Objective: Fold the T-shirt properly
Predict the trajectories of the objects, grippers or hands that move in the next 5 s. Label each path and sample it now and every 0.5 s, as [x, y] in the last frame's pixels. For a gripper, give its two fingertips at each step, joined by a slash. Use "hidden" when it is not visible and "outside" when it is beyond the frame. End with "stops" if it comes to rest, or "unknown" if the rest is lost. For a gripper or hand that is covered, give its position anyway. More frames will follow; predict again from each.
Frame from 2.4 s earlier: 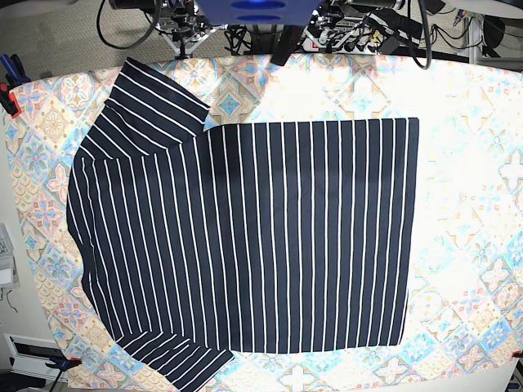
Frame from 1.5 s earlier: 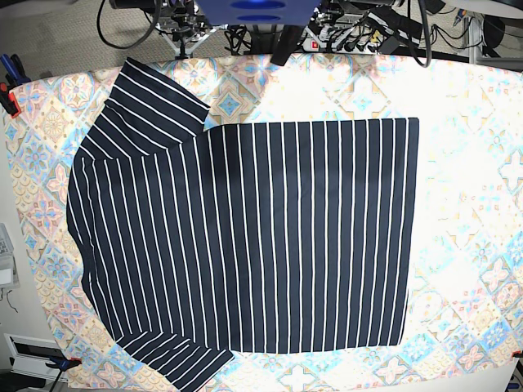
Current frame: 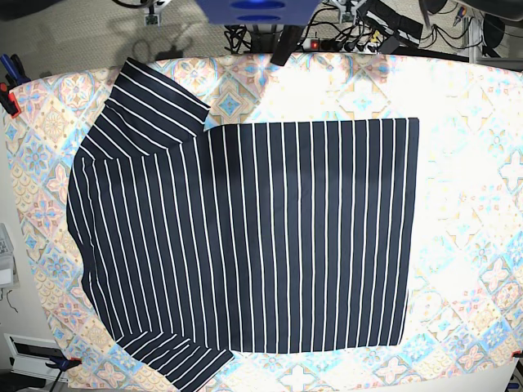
robot's left gripper: outside outside [359, 22]/[358, 22] [369, 55]/[369, 55] [383, 92]/[379, 92] [389, 116]/[379, 121] [403, 113]/[400, 122] [400, 113]/[399, 123] [398, 111]/[398, 122] [393, 127]/[393, 135] [389, 129]/[389, 130]
robot's right gripper: outside outside [117, 13]/[117, 13] [96, 36]/[96, 36] [92, 54]/[92, 54] [93, 57]/[93, 57] [93, 62]/[93, 62] [92, 62]/[92, 62] [92, 62]/[92, 62] [91, 64]/[91, 64] [115, 71]/[107, 72]

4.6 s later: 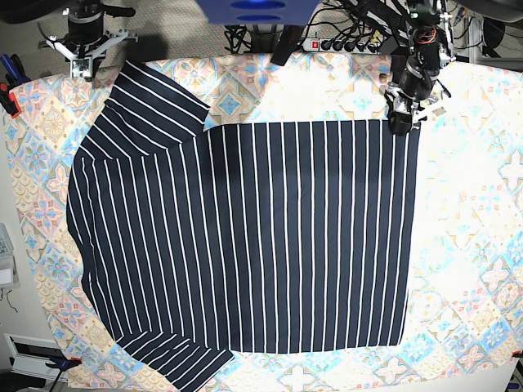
navy striped T-shirt: [235, 231] [235, 231] [235, 231] [235, 231] [235, 231] [235, 231] [235, 231] [235, 231] [235, 228] [233, 211] [232, 199]
robot's left gripper: [393, 128]/[393, 134] [389, 129]/[389, 130] [393, 130]/[393, 130] [393, 131]/[393, 131] [393, 131]/[393, 131] [393, 130]/[393, 131] [393, 131]/[393, 131] [393, 130]/[393, 130] [393, 128]/[393, 128] [395, 105]/[395, 106] [393, 78]/[393, 79]
robot's right gripper: [91, 68]/[91, 68] [128, 75]/[118, 77] [141, 96]/[121, 95] [130, 80]/[112, 76] [153, 74]/[138, 72] [150, 76]/[138, 74] [133, 75]/[114, 70] [145, 75]/[133, 73] [143, 71]/[143, 71] [111, 52]/[111, 52] [104, 27]/[103, 27]

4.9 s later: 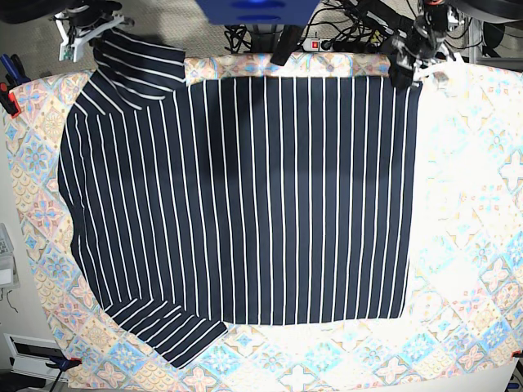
navy striped T-shirt: [232, 198] [231, 202] [229, 207] [230, 214] [232, 222] [234, 228] stops
robot's left gripper: [393, 84]/[393, 85] [390, 68]/[390, 68] [403, 120]/[403, 120] [412, 171]/[412, 171] [407, 187]/[407, 187] [400, 181]/[400, 182] [401, 175]/[397, 186] [391, 147]/[390, 157] [383, 123]/[383, 133] [380, 144]/[381, 155] [381, 149]/[381, 151]
robot's right gripper: [105, 33]/[104, 33] [90, 24]/[89, 24] [84, 75]/[84, 75] [84, 136]/[84, 136] [87, 172]/[87, 172] [111, 202]/[111, 201] [106, 191]/[100, 187] [92, 152]/[86, 149] [94, 146]/[88, 143] [96, 141]/[90, 138] [95, 128]/[86, 117]

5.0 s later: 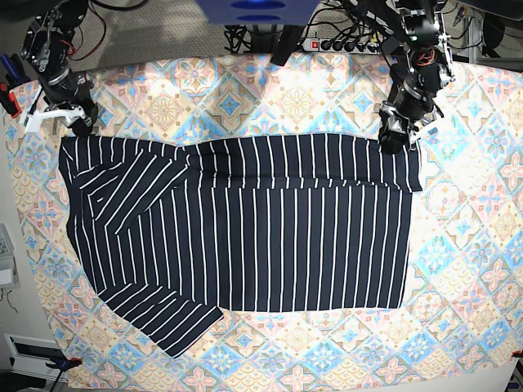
navy striped T-shirt: [234, 228] [234, 228] [231, 218] [229, 209] [225, 191] [225, 177] [226, 162] stops
robot's left gripper: [381, 149]/[381, 151] [380, 150]/[380, 151] [380, 148]/[380, 149] [380, 122]/[380, 123] [380, 101]/[380, 102] [380, 82]/[380, 83] [383, 64]/[383, 65] [384, 64]/[383, 65] [380, 57]/[377, 66] [389, 73]/[386, 82] [404, 132]/[401, 140]
robot's right gripper: [95, 128]/[86, 117] [103, 138]/[96, 126] [103, 151]/[100, 144] [101, 118]/[100, 117] [91, 93]/[91, 92] [90, 80]/[89, 79] [90, 69]/[89, 68] [92, 70]/[89, 66] [69, 84]/[64, 76] [58, 84]/[54, 76] [65, 118]/[60, 110]

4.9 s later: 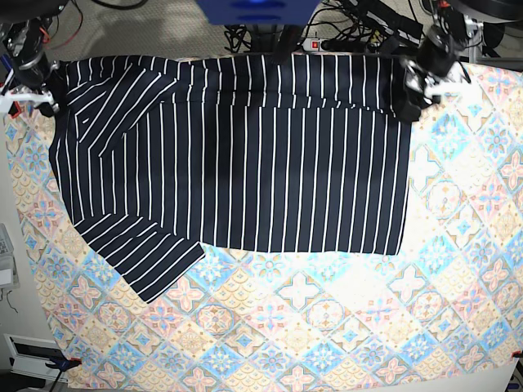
robot's left gripper: [400, 114]/[398, 122] [418, 168]/[415, 176] [436, 212]/[433, 220] [418, 232]/[412, 241] [405, 226]/[398, 234] [397, 217]/[390, 225] [389, 216]/[388, 216] [385, 210]/[384, 211] [389, 211]/[389, 211] [385, 201]/[384, 202] [388, 196]/[388, 196]
robot's right gripper: [62, 108]/[57, 100] [75, 157]/[71, 149] [102, 207]/[93, 202] [102, 225]/[91, 223] [104, 225]/[93, 223] [103, 230]/[92, 228] [103, 229]/[92, 228] [95, 225]/[84, 224] [103, 249]/[82, 245] [96, 229]/[75, 230] [92, 214]/[72, 222]

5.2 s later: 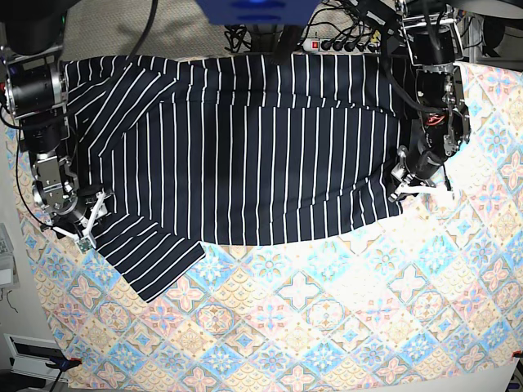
robot's left gripper: [390, 194]/[390, 194] [391, 194]/[390, 195] [391, 202]/[391, 202] [391, 202]/[391, 203] [386, 201]/[386, 201] [387, 200]/[387, 201] [387, 199]/[386, 200] [388, 199]/[387, 200] [387, 199]/[387, 199] [387, 199]/[387, 200] [387, 204]/[387, 205]
robot's right gripper: [101, 209]/[82, 218] [115, 206]/[111, 208] [99, 215]/[99, 216] [93, 231]/[90, 232] [93, 230]/[72, 232] [107, 228]/[86, 232] [120, 227]/[100, 232] [121, 216]/[109, 220] [116, 217]/[115, 217] [102, 200]/[102, 201] [104, 200]/[103, 200]

